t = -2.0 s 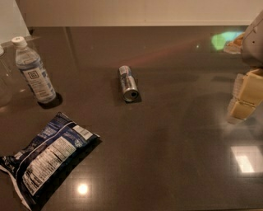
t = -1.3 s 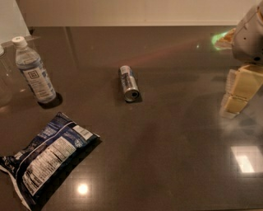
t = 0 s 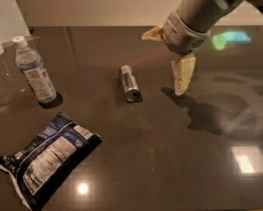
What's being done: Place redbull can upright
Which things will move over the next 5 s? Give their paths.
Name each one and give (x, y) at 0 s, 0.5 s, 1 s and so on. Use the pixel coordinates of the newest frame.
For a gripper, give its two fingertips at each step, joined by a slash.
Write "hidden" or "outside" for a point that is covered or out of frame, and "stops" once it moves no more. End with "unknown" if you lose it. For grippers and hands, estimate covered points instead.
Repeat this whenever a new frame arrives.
Red Bull can: (129, 83) (129, 83) (129, 83) (129, 83) (129, 83) (129, 83) (129, 83) (129, 83) (131, 83) (132, 80) (132, 69)
robot gripper: (143, 37)/(179, 94) (126, 43)/(171, 88) (115, 51)/(167, 84) (110, 60)/(166, 83) (109, 68)/(166, 83) (106, 73)/(164, 88) (104, 77)/(162, 91) (106, 83)/(158, 92) (114, 88)/(148, 93) (120, 86)/(141, 90) (118, 71)/(139, 80)

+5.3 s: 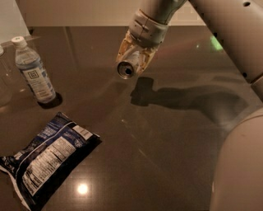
Red Bull can: (132, 61) (132, 63) (134, 64) (136, 70) (134, 76) (132, 78) (132, 81) (134, 85) (135, 87) (136, 89) (136, 91)
robot gripper: (118, 61)/(138, 73) (117, 56)/(134, 73) (119, 55)/(133, 73) (125, 56)/(130, 75) (128, 59)/(127, 76) (130, 61)/(127, 78) (131, 63)/(128, 81) (133, 67)/(131, 85) (134, 69)/(132, 88) (135, 72)/(134, 90) (136, 74)/(135, 92)

